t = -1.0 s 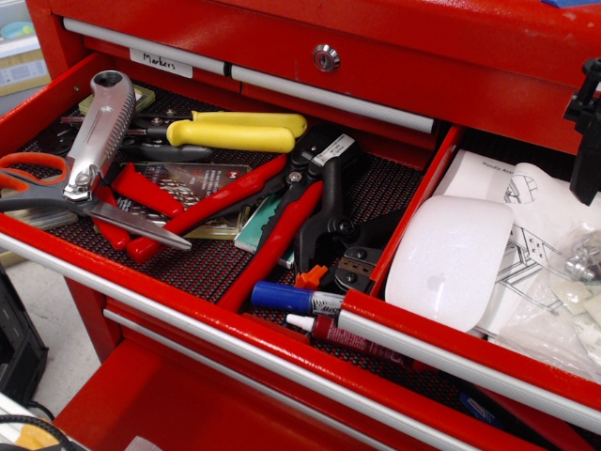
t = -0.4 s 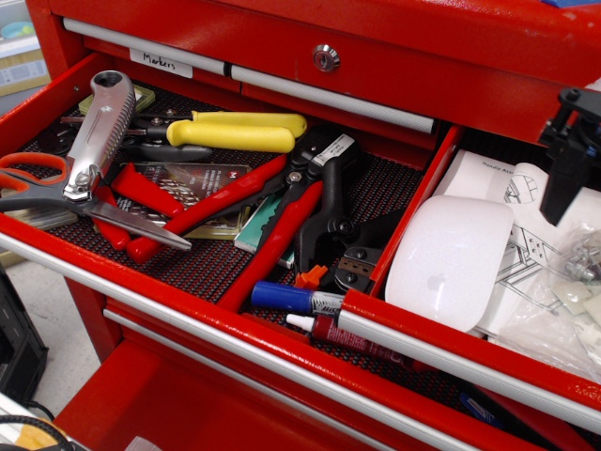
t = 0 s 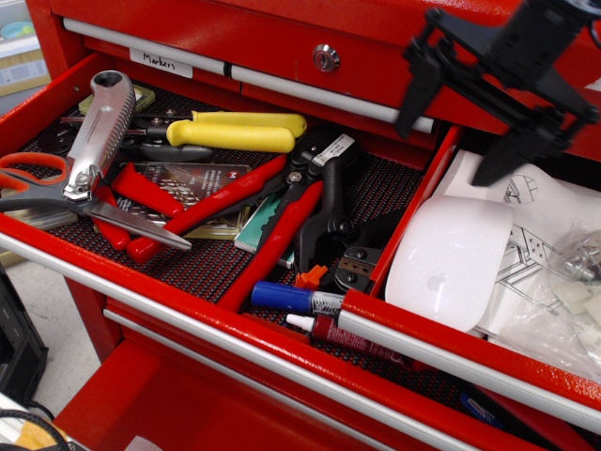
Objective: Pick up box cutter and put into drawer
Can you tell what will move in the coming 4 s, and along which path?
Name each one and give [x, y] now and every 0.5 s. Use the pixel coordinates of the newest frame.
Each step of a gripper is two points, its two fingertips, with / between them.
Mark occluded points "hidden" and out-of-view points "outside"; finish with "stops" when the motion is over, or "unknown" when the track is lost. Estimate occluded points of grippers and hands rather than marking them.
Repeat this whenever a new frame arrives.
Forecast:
silver box cutter: [99, 134] [99, 134] [99, 134] [99, 134] [99, 134] [103, 132] [126, 119] [298, 32] [531, 68]
black robot gripper: [402, 135]/[478, 183] [258, 82]/[324, 131] [124, 51]/[182, 92] [105, 75]/[158, 114] [85, 104]/[139, 140] [81, 130]/[129, 156] [113, 106]/[163, 134] [264, 46]/[339, 66] [467, 76]/[573, 83]

